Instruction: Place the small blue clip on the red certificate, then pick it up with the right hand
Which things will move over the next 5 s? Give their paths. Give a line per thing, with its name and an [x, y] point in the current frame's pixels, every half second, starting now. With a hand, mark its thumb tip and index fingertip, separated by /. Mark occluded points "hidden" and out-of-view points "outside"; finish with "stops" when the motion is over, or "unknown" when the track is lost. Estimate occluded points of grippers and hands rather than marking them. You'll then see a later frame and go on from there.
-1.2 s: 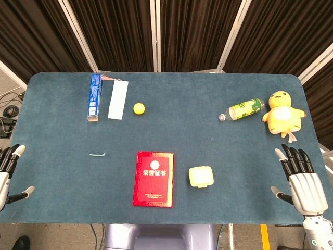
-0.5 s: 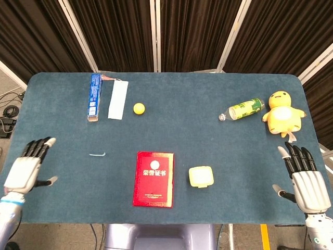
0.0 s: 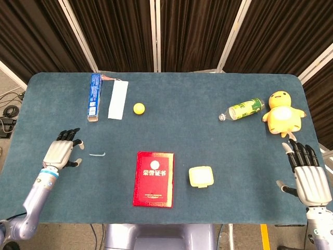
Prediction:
small light blue clip: [97, 155] [97, 155] [97, 156] [101, 155] [121, 155] [141, 162] [152, 170] stops
left robot hand: [81, 160]/[83, 148] [88, 159]/[90, 153] [92, 157]/[93, 155] [97, 156]/[98, 154] [117, 154]/[118, 152] [138, 161]/[139, 159] [148, 171]/[152, 165] [139, 168]/[151, 141] [93, 163]/[96, 126] [46, 160]/[36, 119] [43, 164]/[32, 123]
right robot hand: [277, 182]/[283, 144] [279, 180]/[286, 143] [280, 180]/[286, 142] [280, 180]/[286, 142] [280, 180]/[287, 142] [282, 179]/[289, 141] [282, 179]/[290, 141] [282, 179]/[289, 141] [261, 174]/[257, 143] [231, 168]/[214, 148] [180, 171]/[170, 162]

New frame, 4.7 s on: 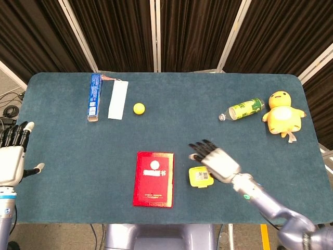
small light blue clip: [152, 173] [152, 173] [152, 173] [154, 173] [160, 172] [164, 172] stops
left robot hand: [43, 165]/[33, 123] [43, 164]/[32, 122] [45, 164]/[35, 123] [45, 164]/[35, 123] [46, 165]/[37, 123] [47, 165]/[39, 123] stops
right robot hand: [204, 168]/[190, 157] [164, 172]/[156, 166] [159, 176]/[153, 171] [161, 175]/[157, 172] [163, 174]/[160, 171] [164, 173]/[161, 171] [163, 173]/[160, 171] [160, 174]/[156, 171] [162, 173]/[158, 171] stops

